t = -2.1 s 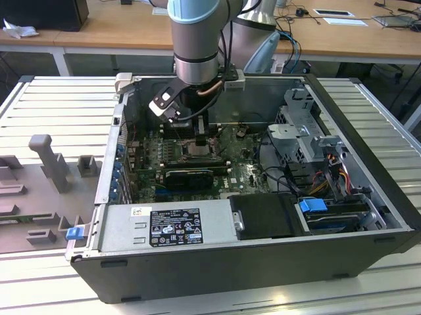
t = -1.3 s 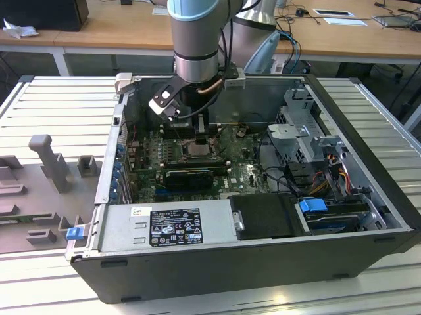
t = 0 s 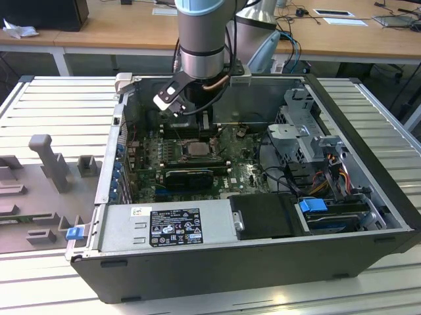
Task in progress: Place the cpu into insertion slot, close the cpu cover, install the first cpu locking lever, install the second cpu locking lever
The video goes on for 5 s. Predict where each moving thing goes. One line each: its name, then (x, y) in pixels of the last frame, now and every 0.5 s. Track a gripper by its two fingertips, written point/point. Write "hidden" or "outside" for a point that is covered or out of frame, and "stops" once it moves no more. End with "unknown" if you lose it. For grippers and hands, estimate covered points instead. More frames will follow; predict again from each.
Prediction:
gripper: (205, 142)/(205, 142) (205, 140)/(205, 140) (205, 139)/(205, 138) (205, 138)/(205, 138) (205, 137)/(205, 137) (205, 136)/(205, 136) (205, 135)/(205, 135) (205, 134)/(205, 134) (206, 134)/(206, 133) (209, 133)/(209, 133) (210, 133)/(210, 133)

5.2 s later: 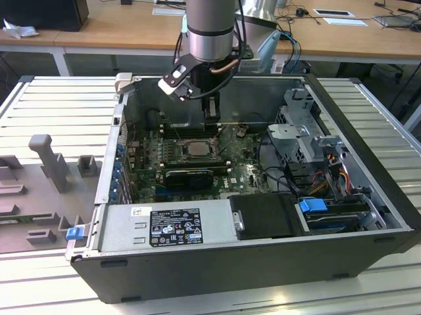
gripper: (210, 132)/(210, 132) (214, 130)/(214, 130) (220, 130)/(220, 130) (225, 128)/(225, 128) (232, 128)/(232, 128) (238, 129)/(238, 129) (240, 133)/(240, 133) (239, 133)/(239, 133) (239, 135)/(239, 135) stops

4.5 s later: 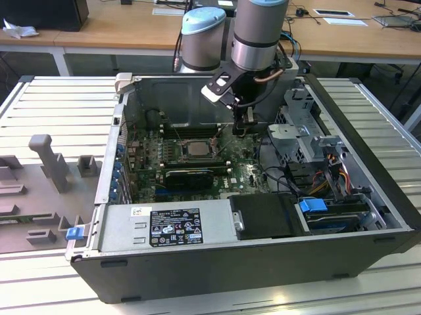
metal CPU socket cover: (223, 140) (221, 139) (220, 138) (219, 138) (218, 137) (217, 137) (217, 137) stops
gripper: (237, 135)/(237, 135) (236, 135)/(236, 135) (235, 135)/(235, 135) (234, 135)/(233, 135) (232, 135)/(232, 135) (232, 135)/(232, 135) (231, 135)/(231, 135) (231, 135)/(231, 135) (231, 135)/(230, 135) (228, 135)/(228, 135) (227, 135)/(227, 135)

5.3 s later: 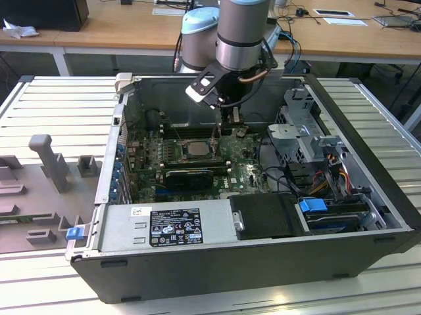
metal CPU socket cover: (213, 136) (209, 140) (204, 144) (200, 148) stops
gripper: (226, 135)/(226, 135) (225, 135)/(225, 135) (223, 135)/(223, 135) (218, 136)/(218, 136) (209, 140)/(209, 140) (203, 141)/(203, 141) stops

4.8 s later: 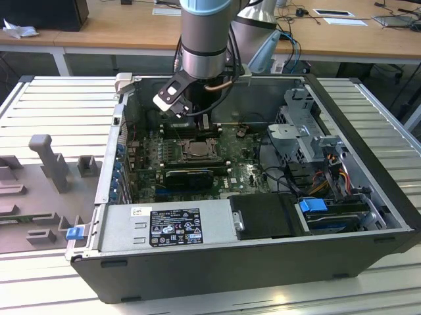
gripper: (201, 141)/(201, 140) (201, 140)/(201, 140) (201, 138)/(201, 138) (201, 134)/(201, 134) (201, 129)/(201, 129) stops

